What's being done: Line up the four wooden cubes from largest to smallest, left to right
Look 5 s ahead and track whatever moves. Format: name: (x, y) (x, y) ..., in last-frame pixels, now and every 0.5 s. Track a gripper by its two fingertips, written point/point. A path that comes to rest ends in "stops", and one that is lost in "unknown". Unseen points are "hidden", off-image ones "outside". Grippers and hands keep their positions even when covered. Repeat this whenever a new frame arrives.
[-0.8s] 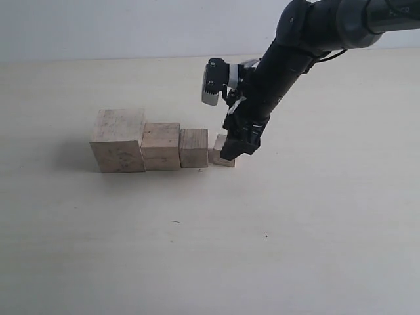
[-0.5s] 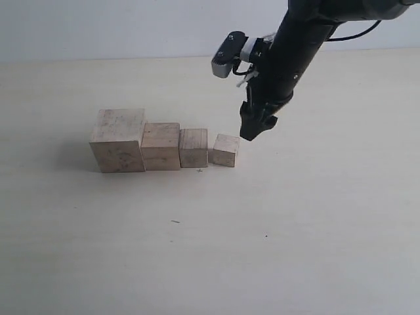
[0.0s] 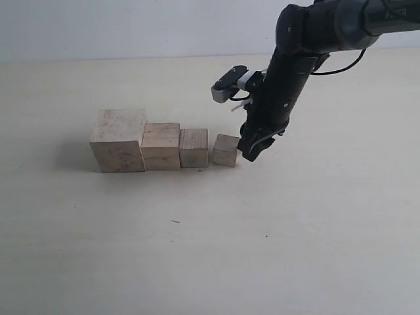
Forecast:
smallest wooden cube: (226, 150) (220, 149) (217, 148) stops
robot's right gripper: (247, 159)/(257, 147) (235, 158)/(246, 146) (231, 157)/(243, 145) (257, 147)/(260, 144) (272, 94)/(272, 94) (294, 24)/(294, 24) outside outside outside outside outside

